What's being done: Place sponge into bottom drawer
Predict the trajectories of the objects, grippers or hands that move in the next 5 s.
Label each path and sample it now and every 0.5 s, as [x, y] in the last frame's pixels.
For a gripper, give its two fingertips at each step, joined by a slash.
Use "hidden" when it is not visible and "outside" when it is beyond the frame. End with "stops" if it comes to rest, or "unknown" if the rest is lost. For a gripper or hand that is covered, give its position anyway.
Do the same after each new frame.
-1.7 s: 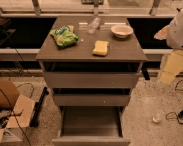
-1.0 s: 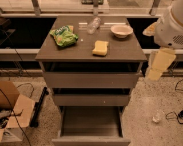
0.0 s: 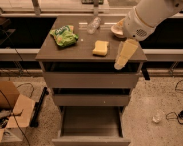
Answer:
yellow sponge: [101, 48] [101, 48] [101, 48] [101, 48] [101, 48] [101, 48] [101, 48] [101, 47] [100, 47] [97, 50] [93, 56]
robot gripper: [114, 27]/[118, 68] [114, 29]/[116, 68] [112, 30]/[112, 66] [110, 32]/[106, 63] [108, 33]/[103, 60] [107, 33]/[101, 58] [104, 38]/[101, 56] [102, 44]/[101, 55] [101, 46]/[100, 54] [99, 48]/[98, 58] [95, 52]/[94, 66]

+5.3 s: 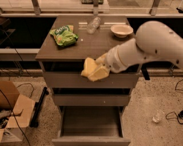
yellow sponge: [90, 68] [87, 90] [87, 100] [89, 104] [90, 108] [94, 112] [96, 115] [98, 118] [99, 119] [98, 119] [97, 117]
robot gripper: [92, 64]/[91, 79] [90, 87]/[88, 100] [89, 98]/[87, 110] [91, 102]/[89, 114] [92, 107]/[90, 118] [95, 111]/[93, 120] [98, 115]/[96, 123] [99, 117]/[97, 125] [100, 118]/[98, 126] [99, 118]/[97, 125] [98, 117]/[96, 123]

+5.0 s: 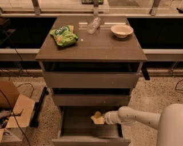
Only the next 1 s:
yellow sponge: [97, 117] [95, 121] [94, 126]
robot gripper: [98, 117]/[96, 123] [96, 121]/[93, 126] [95, 126]/[92, 130]

